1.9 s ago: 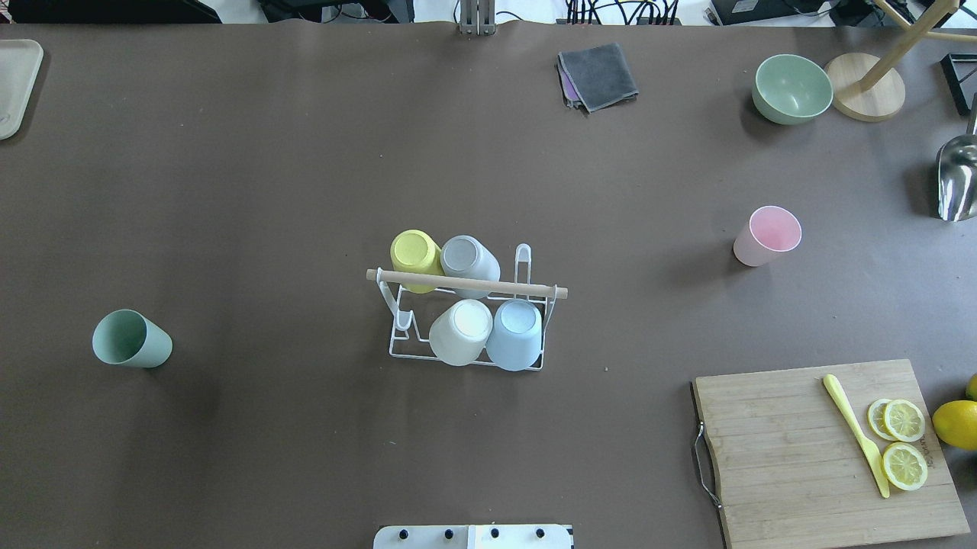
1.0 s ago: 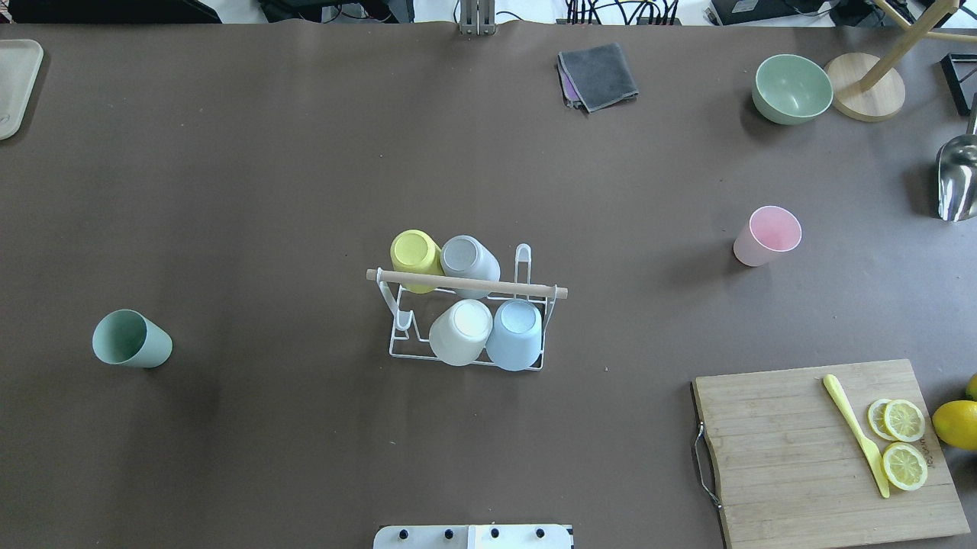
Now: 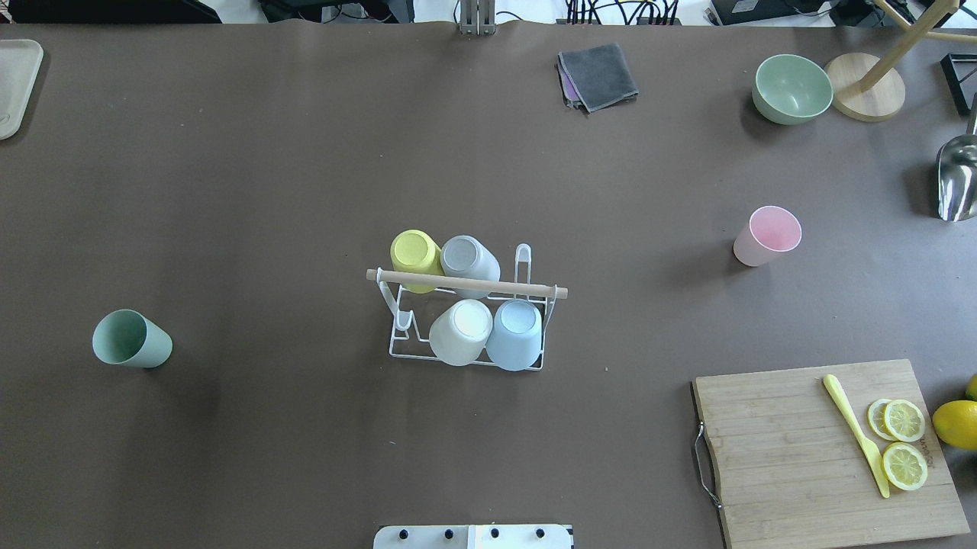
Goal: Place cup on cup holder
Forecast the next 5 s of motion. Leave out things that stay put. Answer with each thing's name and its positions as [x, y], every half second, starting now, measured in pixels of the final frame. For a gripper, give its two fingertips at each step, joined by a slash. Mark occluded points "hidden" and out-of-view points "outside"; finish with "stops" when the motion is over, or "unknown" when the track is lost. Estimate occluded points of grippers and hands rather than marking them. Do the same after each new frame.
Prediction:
robot's left gripper: outside outside outside outside outside outside outside outside outside outside outside/[43, 283]
robot's right gripper: outside outside outside outside outside [905, 163]/[967, 154] [818, 152]/[878, 141] [762, 166]/[819, 154] [747, 171]/[802, 158] [734, 178]/[787, 164] [722, 206]/[774, 192]

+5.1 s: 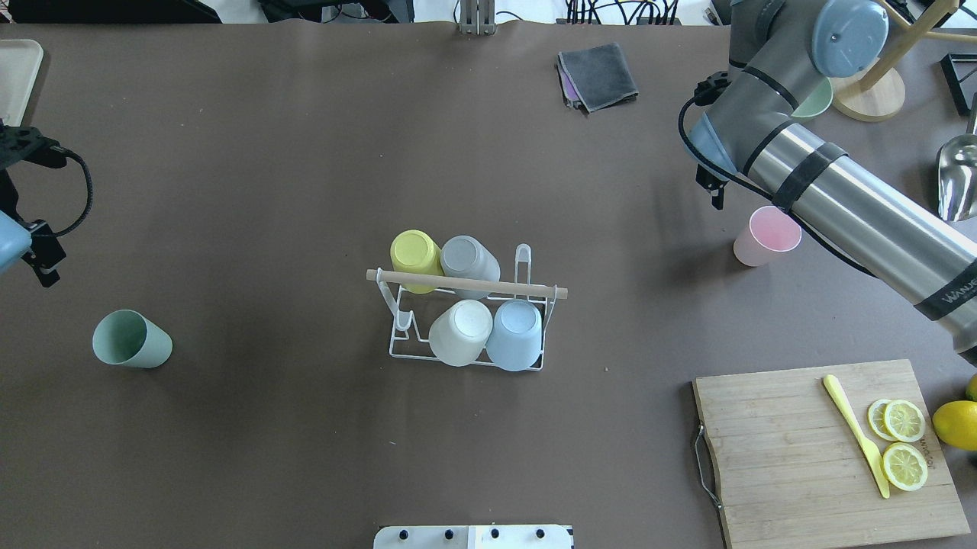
robot's left gripper: outside/[51, 282] [69, 278]/[121, 301] [113, 305]/[160, 332] [124, 305]/[168, 334] [125, 315]/[168, 347] [112, 320]/[154, 355] [114, 327]/[154, 363] [112, 322]/[149, 361] [108, 325]/[145, 365] stops
robot's right gripper: [720, 209]/[772, 195] [716, 212]/[765, 196] [723, 216]/[770, 198] [731, 229]/[777, 209] [731, 239]/[775, 217] [733, 243]/[776, 221] [735, 248]/[779, 226] [734, 255]/[779, 233] [734, 259]/[780, 237] stops

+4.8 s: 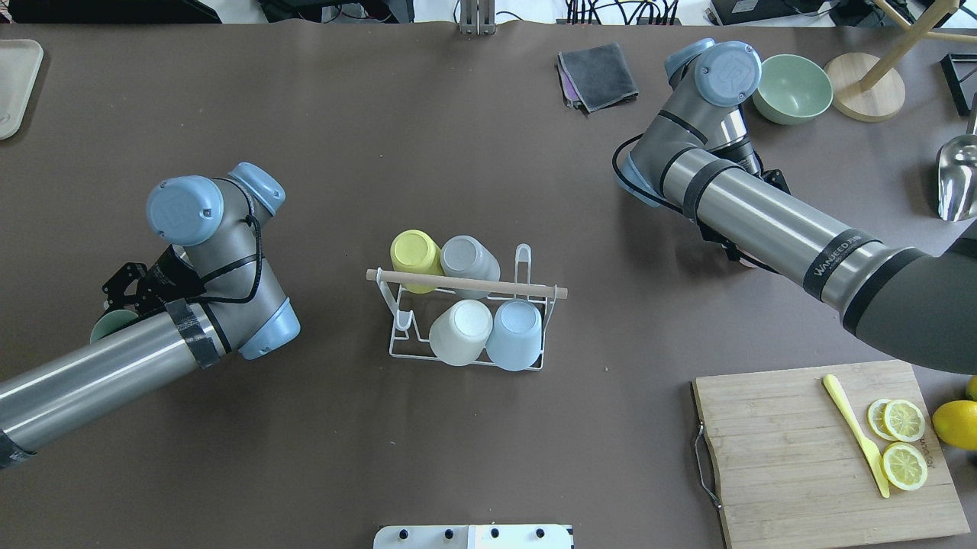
mint green cup: [130, 339] [129, 339] [127, 339] [125, 340] [122, 341] [120, 338] hidden hidden [171, 236] [209, 217] [265, 211]
pink cup: [768, 236] [767, 233] hidden [753, 136] [754, 130] [750, 147] [700, 150] [663, 139] [637, 126] [639, 136] [591, 152]
robot's left gripper: [103, 326]/[138, 368] [103, 327]/[138, 369] [99, 330]/[135, 372] [94, 333]/[130, 375] [94, 340]/[123, 375] [93, 342]/[120, 373] [80, 299]/[111, 329] [86, 266]/[116, 298] [127, 248]/[160, 279] [202, 222]/[235, 249] [274, 198]/[304, 235]
robot's right gripper: [738, 262]/[782, 240] [745, 261]/[778, 244] [743, 235]/[779, 218] [733, 174]/[771, 156] [734, 150]/[771, 128] [734, 174]/[766, 148] [673, 170]/[704, 143] [618, 141]/[647, 114] [603, 129]/[630, 101] [615, 148]/[638, 119] [565, 157]/[590, 130]

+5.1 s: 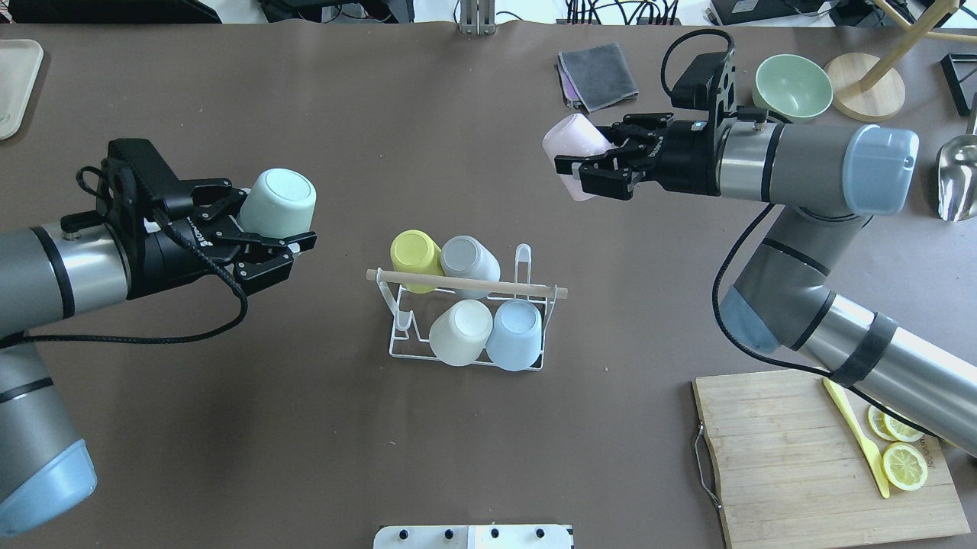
mint green cup: [276, 210] [310, 280] [338, 323] [361, 313] [374, 309] [385, 304] [391, 300] [390, 295] [389, 291] [395, 307] [400, 322]
pink cup: [580, 156] [548, 168] [539, 189] [533, 213] [526, 229] [528, 225] [530, 216] [523, 218] [516, 221] [519, 232] [522, 242]
robot's left gripper: [282, 202]/[313, 240] [318, 270]/[354, 307] [335, 301]/[376, 333] [355, 292]/[399, 320] [370, 291]/[413, 317] [380, 286]/[423, 311] [382, 275]/[425, 299] [380, 271]/[422, 294] [383, 271]/[425, 294] [384, 275]/[426, 298] [373, 276]/[430, 308]
robot's right gripper: [554, 163]/[579, 135] [518, 177]/[542, 150] [515, 197]/[534, 168] [510, 223]/[525, 191] [503, 244]/[516, 211] [505, 239]/[517, 207] [509, 221]/[522, 189] [502, 218]/[515, 187] [495, 232]/[508, 201] [496, 249]/[508, 217] [502, 255]/[513, 223]

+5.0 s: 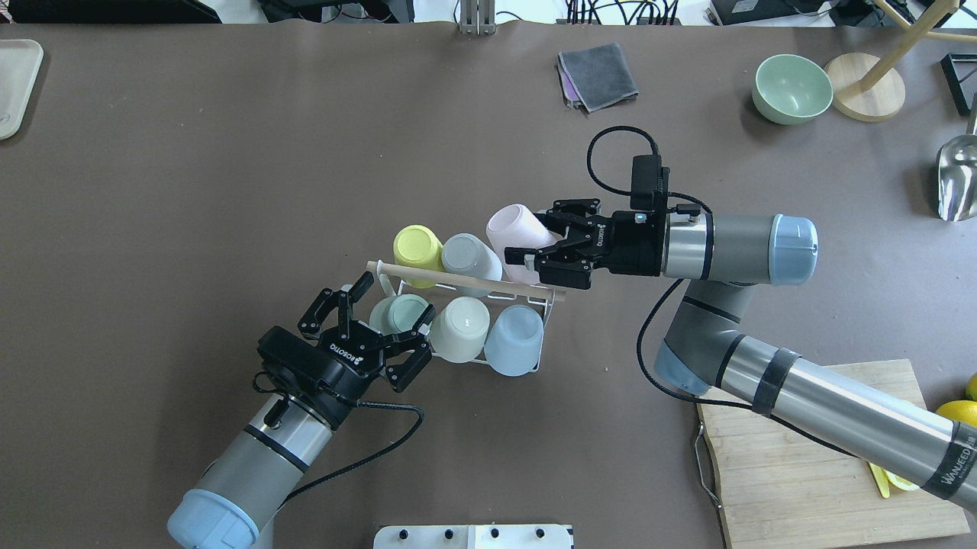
pink cup: [522, 242] [524, 242] [523, 255] [525, 267] stops
robot's left gripper: [373, 277]/[430, 308] [360, 267]/[418, 300] [311, 249]/[368, 291] [288, 193]/[338, 241] [213, 165]/[263, 204] [59, 165]/[120, 185] outside outside outside outside outside
robot's right gripper: [501, 254]/[513, 222] [505, 255]/[515, 223] [510, 254]/[523, 215] [523, 243]/[536, 199] [570, 166]/[593, 131] [612, 110]/[651, 90] [677, 115]/[727, 102] [759, 122]/[817, 106] [879, 153]/[942, 141] outside outside

